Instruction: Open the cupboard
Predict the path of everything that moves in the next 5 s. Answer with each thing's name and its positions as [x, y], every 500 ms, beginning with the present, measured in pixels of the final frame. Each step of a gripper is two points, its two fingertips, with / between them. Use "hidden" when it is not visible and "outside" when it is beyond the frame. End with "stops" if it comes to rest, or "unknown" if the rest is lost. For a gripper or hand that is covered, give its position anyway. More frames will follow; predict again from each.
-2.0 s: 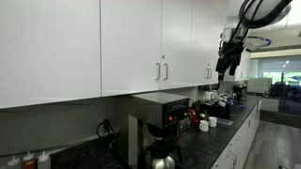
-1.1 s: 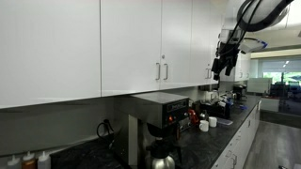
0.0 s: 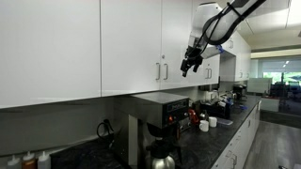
gripper: [194, 72]/[185, 76] [185, 65]/[176, 70] [180, 64]/[170, 67] [179, 64]/[169, 68] [178, 64]/[167, 68] [178, 64]/[167, 68] [179, 65]/[169, 70] [180, 67]/[169, 71] [179, 67]/[168, 72] [178, 67]/[167, 71] [175, 66]/[164, 70]

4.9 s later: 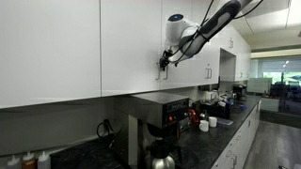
white cupboard door with metal handle: [176, 44] [176, 44] [177, 44] [178, 44] [179, 44] [182, 44] [185, 45] [188, 45] [192, 45] [196, 45] [202, 45]
gripper: [175, 66]/[164, 70] [175, 66]/[165, 70] [177, 65]/[167, 70] [179, 65]/[168, 70] [185, 64]/[174, 69] [191, 63]/[180, 68] [197, 61]/[186, 67] [203, 60]/[192, 66] [210, 60]/[198, 66] [218, 60]/[205, 66] [231, 60]/[218, 66]

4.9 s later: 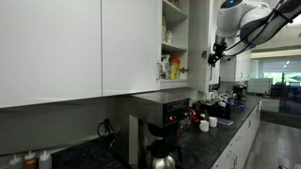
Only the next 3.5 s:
white cupboard door with metal handle: [200, 45] [207, 45] [212, 45] [214, 44] stops
gripper: [227, 60]/[214, 66] [243, 60]/[230, 67] [242, 65]/[232, 71] [240, 65]/[233, 71] [228, 64]/[223, 66] [226, 64]/[221, 64] stops

